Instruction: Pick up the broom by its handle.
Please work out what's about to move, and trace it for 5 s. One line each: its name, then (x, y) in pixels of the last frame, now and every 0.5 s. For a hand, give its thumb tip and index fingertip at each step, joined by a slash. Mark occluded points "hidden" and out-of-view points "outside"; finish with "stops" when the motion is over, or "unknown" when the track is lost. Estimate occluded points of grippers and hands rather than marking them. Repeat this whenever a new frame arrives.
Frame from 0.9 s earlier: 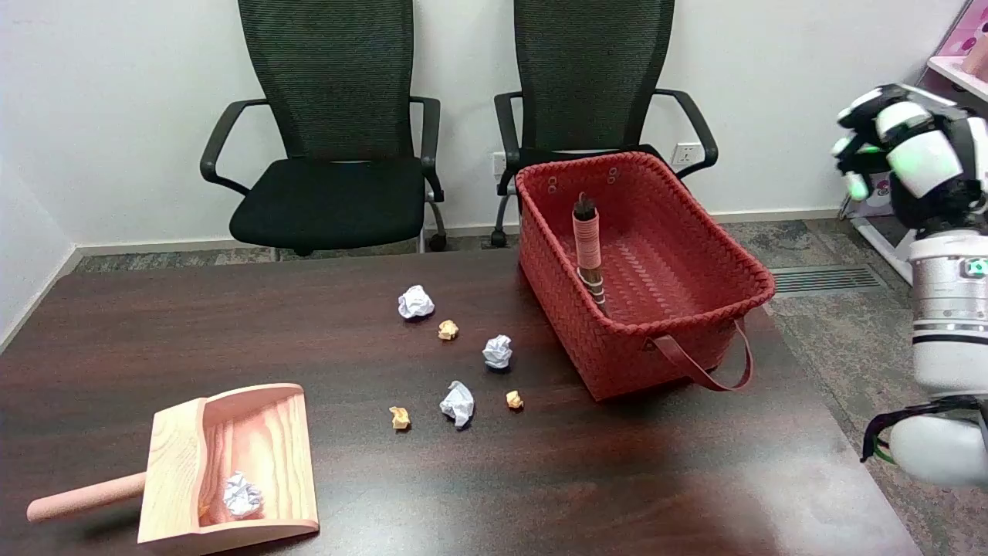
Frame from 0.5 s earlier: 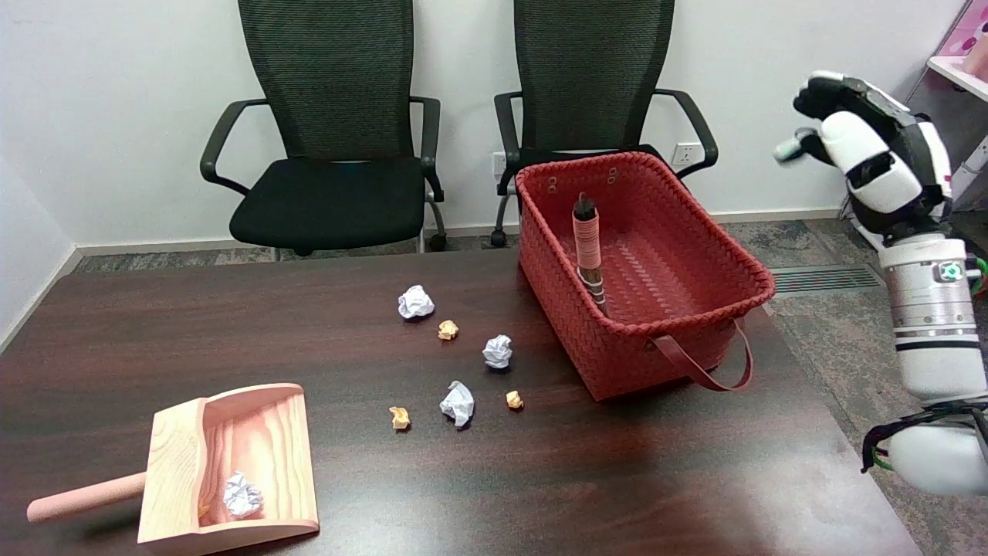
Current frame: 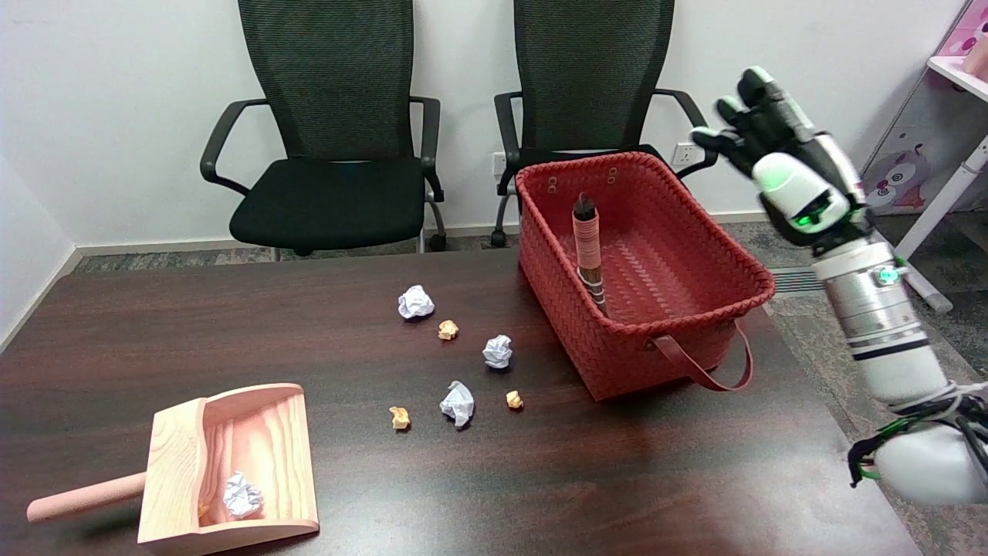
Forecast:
small broom with pink handle: (591, 280) (591, 280) (591, 280) (591, 280) (597, 282) (604, 284) (608, 286) (612, 287) (616, 289) (619, 278) (624, 253)
white and black robot hand: (763, 170)/(752, 74) (692, 215)/(659, 109) (632, 235)/(614, 136) (586, 260)/(580, 154) (565, 270)/(559, 165) (550, 276)/(542, 175) (546, 264)/(547, 193) (542, 252)/(553, 212) (539, 239)/(559, 230) (540, 210)/(562, 212) (554, 176)/(570, 178)

